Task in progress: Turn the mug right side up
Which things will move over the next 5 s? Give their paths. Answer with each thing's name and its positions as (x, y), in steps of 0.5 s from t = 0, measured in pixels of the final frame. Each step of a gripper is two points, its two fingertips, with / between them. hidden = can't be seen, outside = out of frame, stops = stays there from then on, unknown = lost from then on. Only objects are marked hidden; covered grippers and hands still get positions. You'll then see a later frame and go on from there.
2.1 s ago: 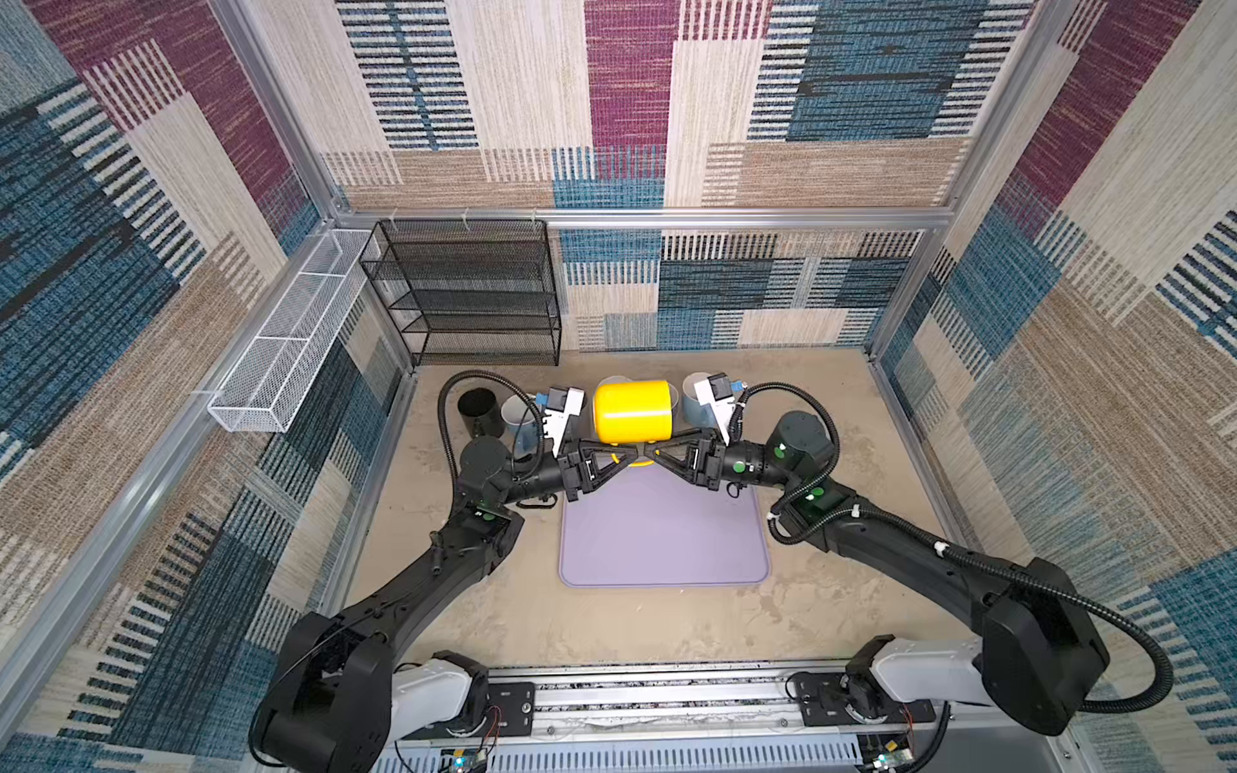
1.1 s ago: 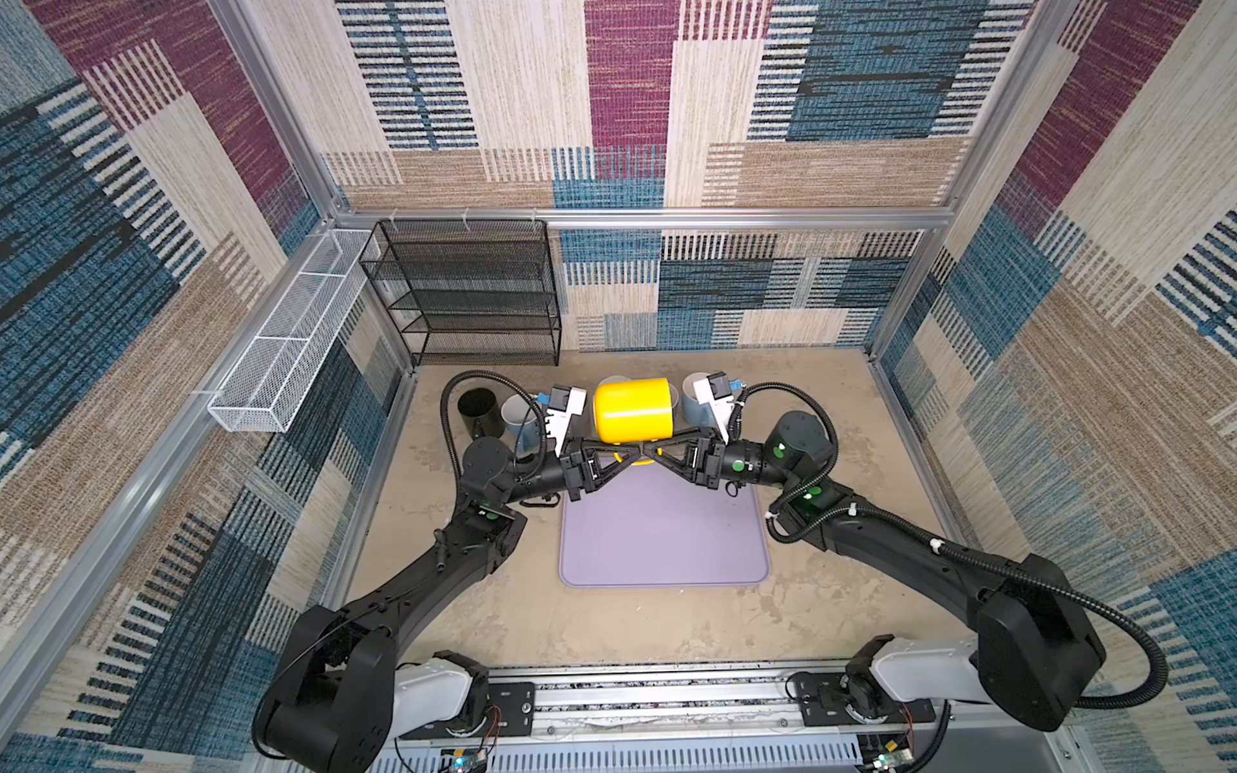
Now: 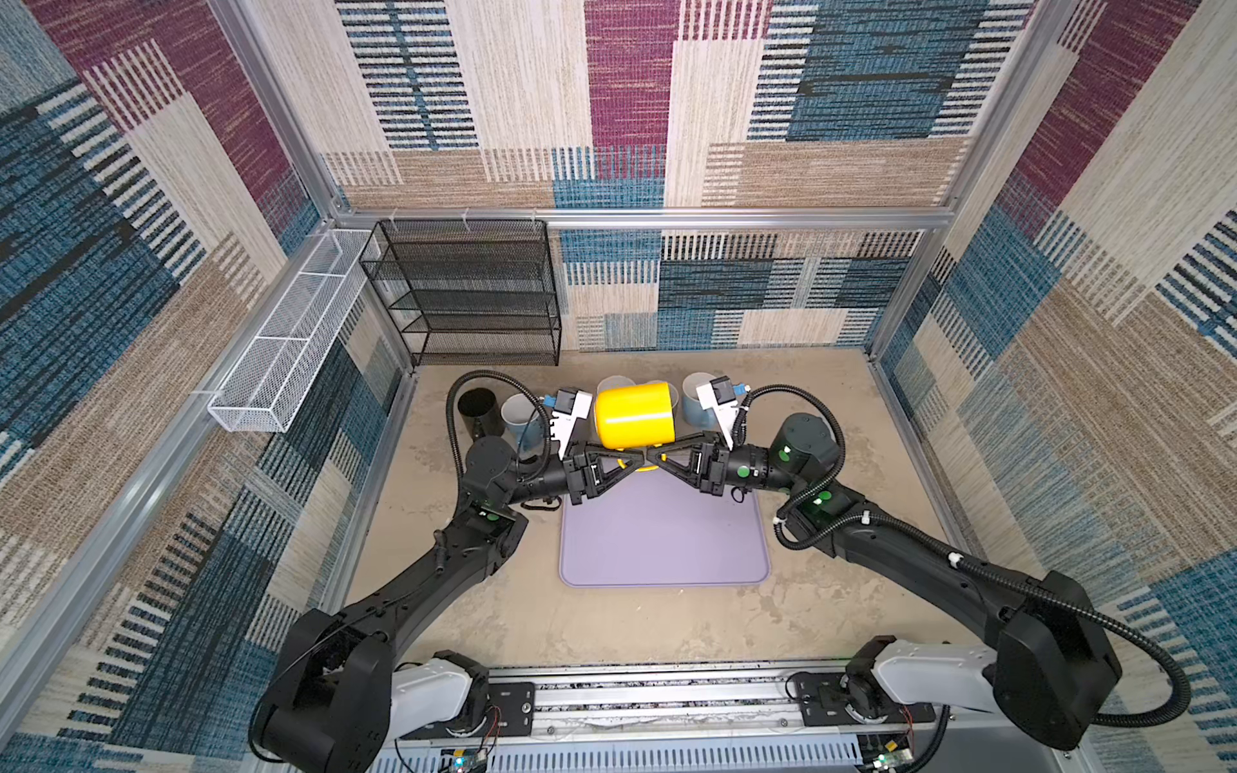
yellow mug: (634, 417) (637, 417) (651, 414) (684, 405) (717, 395) (746, 387) (757, 381) (763, 383) (759, 384) (750, 390) (744, 395)
robot's left gripper: (641, 455)/(641, 459) (637, 457)/(638, 462) (636, 462)/(637, 466) (634, 469)/(636, 473) (630, 474)/(633, 477) stops
robot's right gripper: (648, 452)/(649, 450) (653, 452)/(653, 449) (658, 451)/(659, 448) (687, 433)/(690, 431) (726, 425)/(730, 424) (748, 414)/(753, 414) (758, 403)/(765, 405) (768, 406)/(775, 408) (766, 402)/(773, 403) (753, 407)/(760, 407) (747, 411)/(754, 411)

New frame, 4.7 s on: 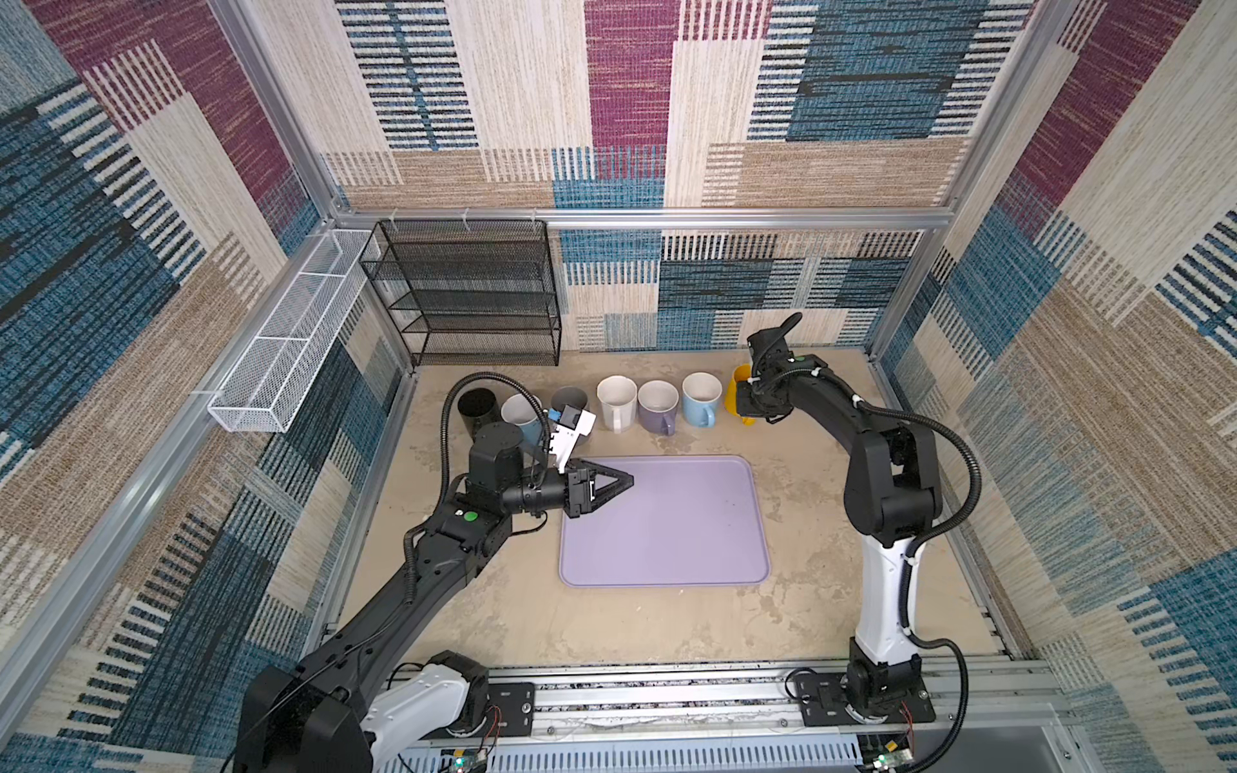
robot's left gripper: (628, 478)/(632, 481) (628, 479)/(632, 482) (627, 481)/(631, 484) (627, 482)/(631, 485) (627, 482)/(631, 485) (627, 484)/(631, 486) (623, 484)/(628, 486) (609, 471)/(622, 473) (604, 468)/(623, 470) (591, 469)/(625, 473) (575, 463)/(614, 470)
robot's right gripper: (748, 407)/(756, 407) (746, 412)/(754, 412) (745, 414)/(752, 414) (742, 415)/(750, 415) (742, 416)/(750, 416) (742, 416)/(751, 416) (738, 417)/(756, 416) (740, 397)/(772, 396) (739, 378)/(783, 377) (748, 366)/(799, 366) (758, 358)/(812, 359)

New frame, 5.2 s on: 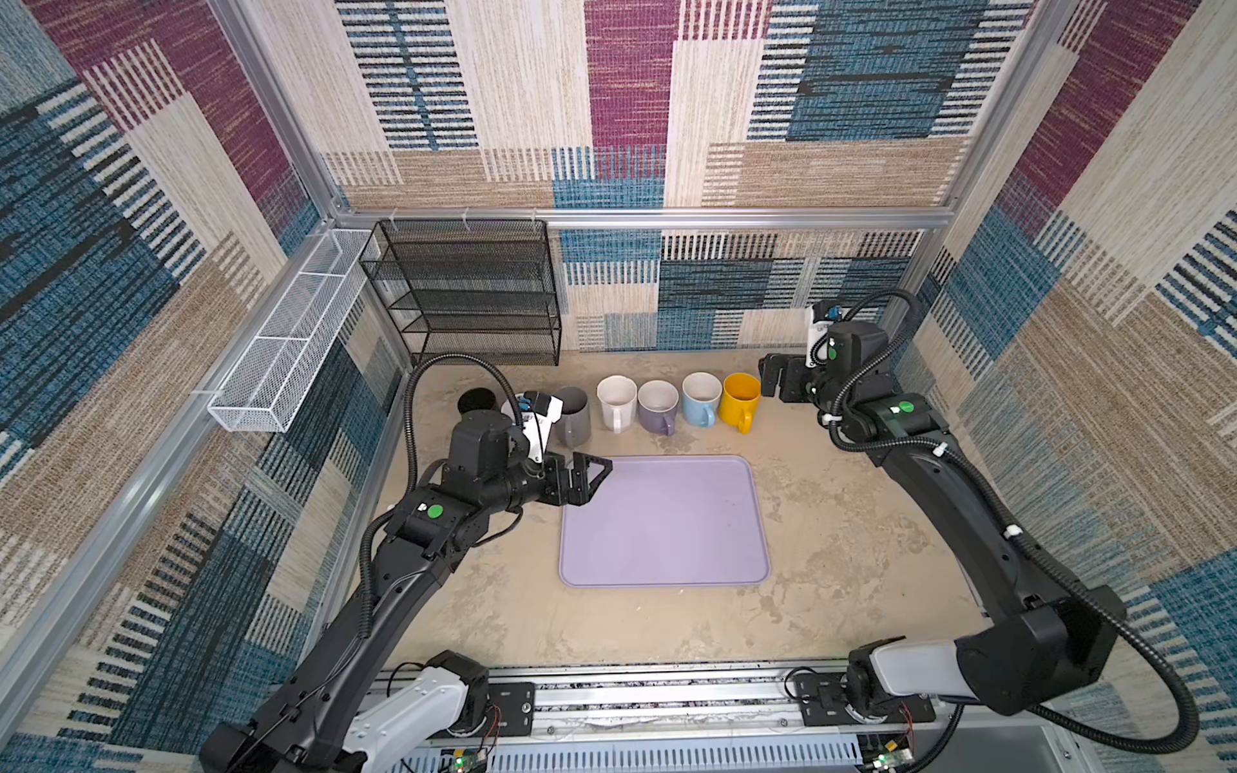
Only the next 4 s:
robot's left gripper: (568, 460)/(610, 466) (548, 466)/(593, 473) (491, 467)/(541, 471) (465, 473)/(511, 471) (474, 470)/(518, 471) stops
robot's right gripper: (761, 363)/(815, 364) (768, 389)/(819, 382) (776, 413)/(825, 408) (780, 418)/(828, 415) (782, 426)/(830, 421) (786, 429)/(832, 423) (788, 450)/(833, 445) stops

